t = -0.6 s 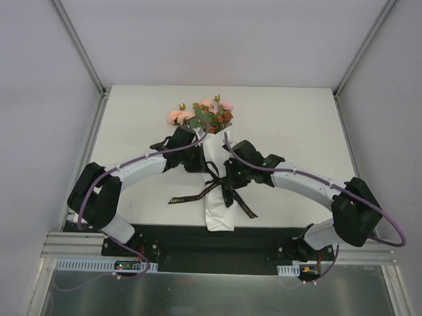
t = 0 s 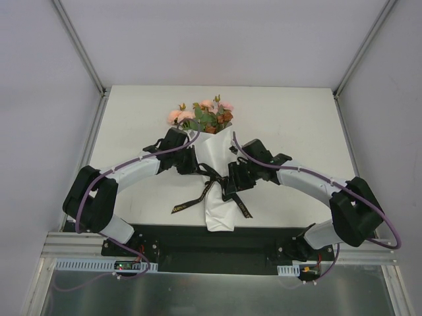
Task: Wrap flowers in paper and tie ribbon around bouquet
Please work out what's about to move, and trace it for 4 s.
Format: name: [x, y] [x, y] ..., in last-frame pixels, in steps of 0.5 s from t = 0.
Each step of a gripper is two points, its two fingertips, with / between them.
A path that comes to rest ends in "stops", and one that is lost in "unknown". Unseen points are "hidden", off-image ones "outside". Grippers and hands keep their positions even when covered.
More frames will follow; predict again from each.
robot's left gripper: [201, 173]/[202, 173] [202, 173]/[203, 173] [203, 174]/[204, 174] [204, 175]/[205, 175] [204, 175]/[204, 175] [203, 174]/[203, 174] [195, 175]/[195, 175] [184, 184]/[185, 184] [178, 184]/[179, 184]
robot's right gripper: [226, 192]/[232, 191] [224, 193]/[236, 190] [223, 187]/[229, 185] [219, 188]/[225, 186] [222, 189]/[222, 189] [223, 195]/[223, 195] [235, 193]/[235, 193] [244, 186]/[244, 186] [247, 181]/[247, 181]

